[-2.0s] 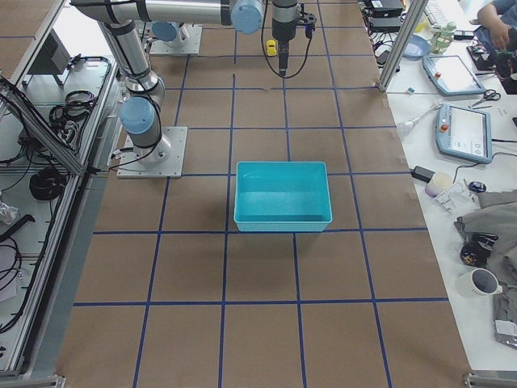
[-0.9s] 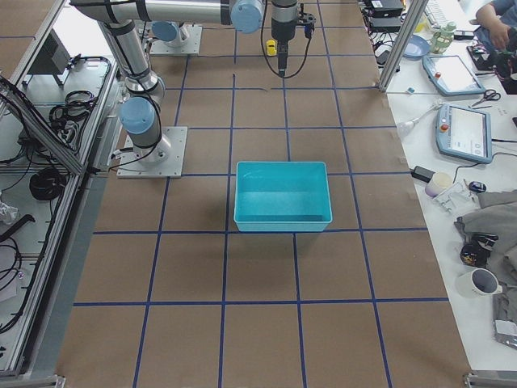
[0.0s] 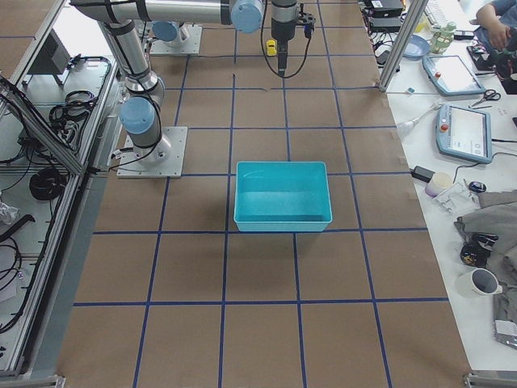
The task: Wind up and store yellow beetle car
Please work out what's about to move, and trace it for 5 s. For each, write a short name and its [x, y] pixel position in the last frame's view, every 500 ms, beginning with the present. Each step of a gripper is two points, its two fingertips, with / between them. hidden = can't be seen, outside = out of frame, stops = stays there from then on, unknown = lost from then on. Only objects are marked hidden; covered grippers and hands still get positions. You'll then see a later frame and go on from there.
robot's left gripper: outside outside outside outside outside outside outside/[274, 5] [280, 19]/[267, 25] [280, 39]/[266, 42] [282, 44]/[269, 45] [281, 46]/[269, 47]

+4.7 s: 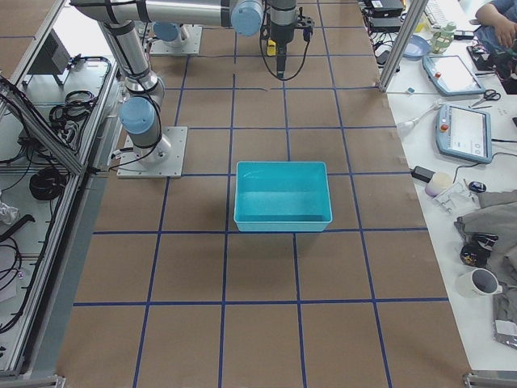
yellow beetle toy car: [271, 48] [271, 48] [272, 48] [272, 46] [273, 44] [273, 42] [273, 41] [273, 39] [272, 37] [272, 36] [272, 42]
robot's left gripper: [281, 45]/[269, 46] [281, 47]/[269, 48] [280, 47]/[270, 48] [280, 47]/[272, 48] [280, 46]/[272, 46] [279, 42]/[271, 42] [278, 40]/[271, 41] [278, 39]/[271, 40] [278, 40]/[270, 40] [276, 38]/[269, 38] [276, 36]/[268, 36]

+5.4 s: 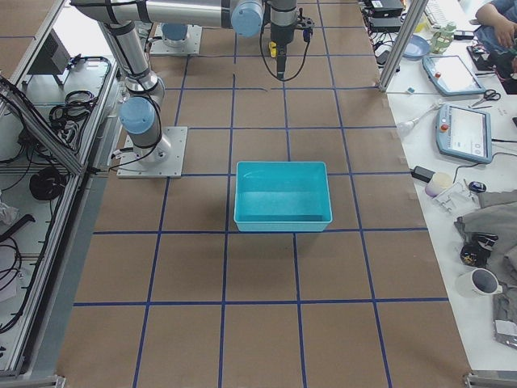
yellow beetle toy car: [273, 49] [283, 87] [293, 124] [301, 156] stops
robot's left gripper: [280, 33]/[265, 34] [281, 32]/[266, 33] [287, 26]/[271, 29] [295, 9]/[282, 15] outside/[285, 7] outside outside stops
robot's right gripper: [280, 63]/[280, 78] [280, 63]/[280, 78] [280, 63]/[280, 79] [280, 64]/[279, 79] [279, 65]/[280, 80] [286, 73]/[296, 87] [286, 104]/[306, 114] [294, 130]/[316, 134] [298, 146]/[320, 148] [296, 153]/[317, 155] [293, 158]/[315, 160]

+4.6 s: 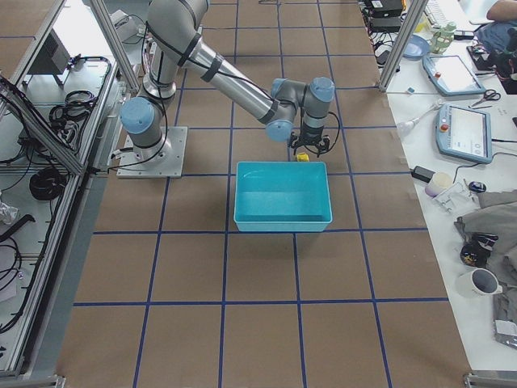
yellow beetle toy car: [303, 160] [303, 160] [305, 157] [311, 148] [309, 143] [305, 144] [287, 178] [280, 195] [278, 203] stops
robot's right gripper: [295, 154]/[317, 156] [293, 158]/[314, 160] [298, 160]/[309, 161] [303, 150]/[314, 150] [309, 129]/[320, 129] [293, 145]/[306, 147] [278, 176]/[290, 178] [274, 191]/[285, 193] [273, 190]/[290, 193] [272, 171]/[296, 180] [276, 133]/[289, 150]

